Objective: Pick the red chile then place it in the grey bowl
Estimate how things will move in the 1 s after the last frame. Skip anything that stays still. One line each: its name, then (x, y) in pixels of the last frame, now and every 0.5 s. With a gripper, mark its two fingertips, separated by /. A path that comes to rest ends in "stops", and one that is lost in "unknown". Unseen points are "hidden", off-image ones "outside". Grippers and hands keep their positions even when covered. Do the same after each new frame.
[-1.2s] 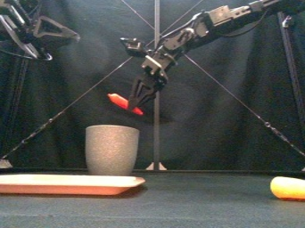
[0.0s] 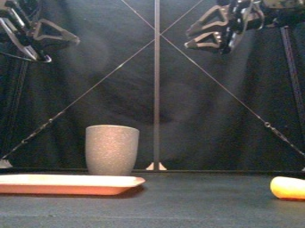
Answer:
right gripper: (187, 33)/(186, 45) (228, 25)/(223, 37) (239, 24)/(233, 36)

